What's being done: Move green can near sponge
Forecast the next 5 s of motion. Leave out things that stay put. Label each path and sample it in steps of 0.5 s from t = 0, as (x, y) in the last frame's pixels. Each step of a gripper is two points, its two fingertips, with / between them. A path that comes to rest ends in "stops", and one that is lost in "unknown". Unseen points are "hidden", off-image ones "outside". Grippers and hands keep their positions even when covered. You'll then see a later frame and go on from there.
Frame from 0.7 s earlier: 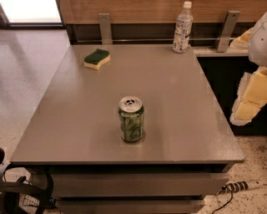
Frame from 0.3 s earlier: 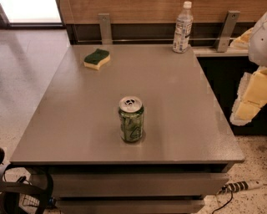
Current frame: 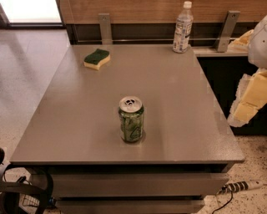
robot gripper with yellow fingers: (229, 46)/(232, 123) (218, 64)/(219, 133) (201, 71)/(200, 137) (181, 73)/(178, 138) (172, 76)/(168, 140) (164, 80)/(159, 143) (151, 84)/(145, 143) (138, 89)/(133, 145) (130, 96)/(125, 136) (126, 101)/(121, 128) (124, 102)/(120, 128)

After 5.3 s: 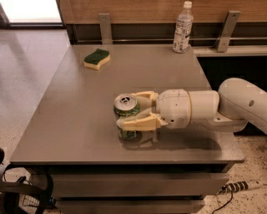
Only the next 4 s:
green soda can: (127, 117) (126, 92) (121, 61) (115, 48) (115, 45) (116, 51) (115, 54) (113, 55) (111, 55)
robot gripper with yellow fingers: (123, 98)/(118, 123) (121, 74)/(117, 96) (116, 44)/(111, 62) (111, 34)/(105, 47) (112, 34)/(106, 44) (113, 40)/(107, 49) (113, 42)/(106, 52) (111, 43)/(104, 53) (109, 43)/(103, 54)

